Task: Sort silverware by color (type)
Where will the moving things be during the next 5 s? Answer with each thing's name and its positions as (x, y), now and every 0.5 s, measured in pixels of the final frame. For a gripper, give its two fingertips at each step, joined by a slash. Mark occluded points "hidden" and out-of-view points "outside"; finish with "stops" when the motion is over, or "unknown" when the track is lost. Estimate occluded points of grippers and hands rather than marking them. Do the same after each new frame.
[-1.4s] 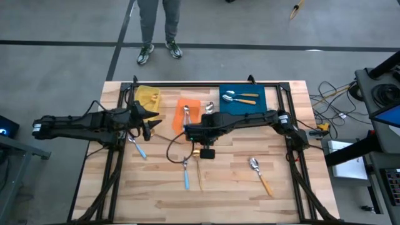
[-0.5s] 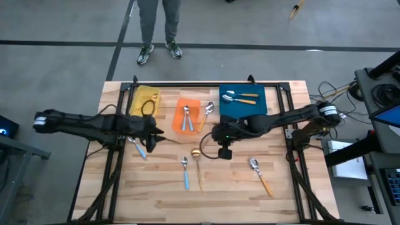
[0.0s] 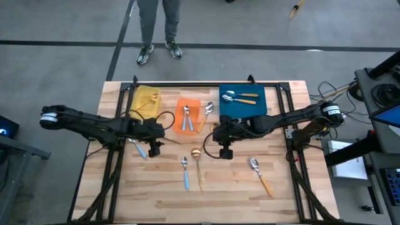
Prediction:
gold spoon: (162, 137) (162, 138) (162, 139) (161, 141) (161, 142) (161, 143) stops
robot's left gripper: (163, 138)/(164, 143) (165, 136)/(167, 142) (171, 138)/(172, 144) (171, 145)/(172, 150) (166, 149)/(169, 153) (162, 144)/(167, 146) (157, 140)/(163, 140) (154, 137)/(160, 137) (154, 138)/(160, 138) (154, 139)/(159, 139) (156, 142)/(158, 143)
robot's right gripper: (213, 140)/(213, 140) (209, 139)/(209, 139) (207, 139)/(207, 138) (207, 139)/(207, 138) (205, 129)/(205, 129) (208, 110)/(208, 110) (214, 111)/(214, 111) stops

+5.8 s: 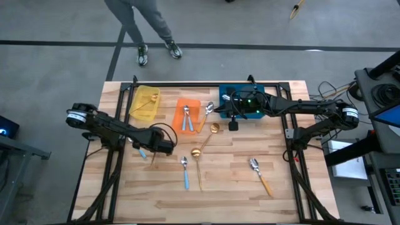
gold spoon: (157, 147) (157, 137) (155, 117) (145, 108) (140, 104) stops
robot's left gripper: (157, 146)/(157, 146) (159, 134)/(159, 134) (157, 115)/(157, 115) (144, 101)/(144, 101) (140, 104)/(140, 104) (141, 103)/(141, 103) (143, 99)/(143, 99) stops

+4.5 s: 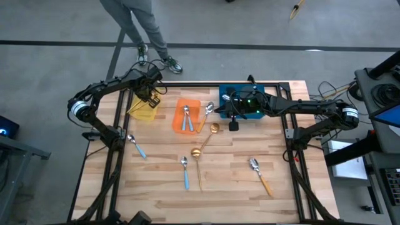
robot's left gripper: (144, 98)/(144, 98) (144, 98)/(144, 98) (143, 102)/(143, 102) (146, 103)/(146, 103) (146, 102)/(146, 102) (147, 101)/(147, 101) (147, 101)/(147, 102) (146, 101)/(148, 103) (156, 97)/(158, 99) (174, 106)/(175, 109) (178, 104)/(179, 107)
robot's right gripper: (214, 111)/(214, 111) (214, 111)/(214, 111) (214, 112)/(214, 111) (214, 112)/(214, 111) (214, 112)/(214, 111) (214, 112)/(214, 111) (214, 112)/(214, 111) (214, 112)/(214, 111) (214, 112)/(214, 111) (216, 136)/(216, 136) (224, 160)/(224, 160)

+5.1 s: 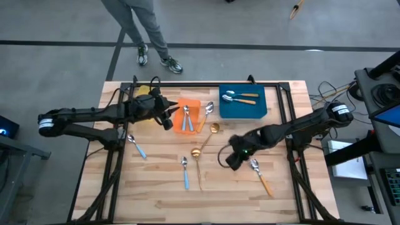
silver spoon with wooden handle: (261, 176) (261, 176) (261, 176) (261, 176) (260, 176) (259, 177) (248, 172) (227, 159) (214, 144) (217, 128) (222, 112)
robot's right gripper: (231, 163)/(231, 163) (260, 176)/(260, 176) (259, 178)/(263, 176) (259, 179)/(265, 175) (258, 178)/(262, 175) (259, 177)/(259, 177) (250, 173)/(251, 173) (225, 161)/(226, 160) (210, 143)/(210, 142) (210, 131)/(211, 130) (209, 116)/(209, 115)

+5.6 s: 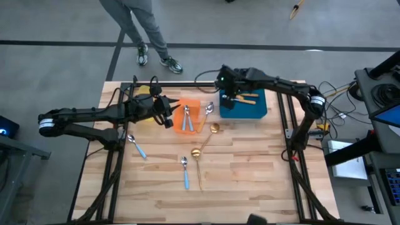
silver spoon with wooden handle: (228, 91) (237, 91) (241, 93) (240, 96) (239, 102) (238, 105) (238, 107) stops
robot's left gripper: (179, 101)/(180, 104) (173, 94)/(174, 97) (170, 93)/(172, 96) (170, 93)/(172, 95) (170, 93)/(172, 95) (170, 93)/(172, 96) (170, 93)/(172, 96) (170, 94)/(172, 96) (170, 94)/(171, 96) (170, 94)/(172, 96) (166, 85)/(168, 88)
robot's right gripper: (227, 92)/(228, 92) (239, 91)/(239, 90) (241, 95)/(241, 94) (239, 97)/(239, 97) (239, 103)/(239, 102) (239, 107)/(239, 106) (239, 108)/(238, 108) (238, 109)/(238, 108) (238, 110)/(238, 110) (238, 111)/(238, 108) (231, 102)/(232, 99)

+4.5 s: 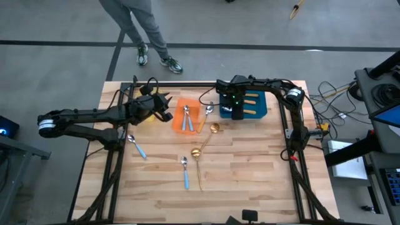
robot's left gripper: (170, 94)/(172, 96) (166, 85)/(168, 88) (155, 80)/(158, 83) (166, 92)/(167, 95) (165, 76)/(167, 79) (165, 69)/(167, 72) (168, 68)/(170, 71) (160, 59)/(162, 62) (154, 53)/(156, 55) stops
robot's right gripper: (238, 111)/(238, 108) (231, 102)/(232, 99) (228, 95)/(229, 95) (227, 93)/(227, 93) (226, 93)/(226, 93) (223, 98)/(223, 98) (222, 98)/(223, 98) (225, 104)/(225, 104) (224, 95)/(224, 95) stops

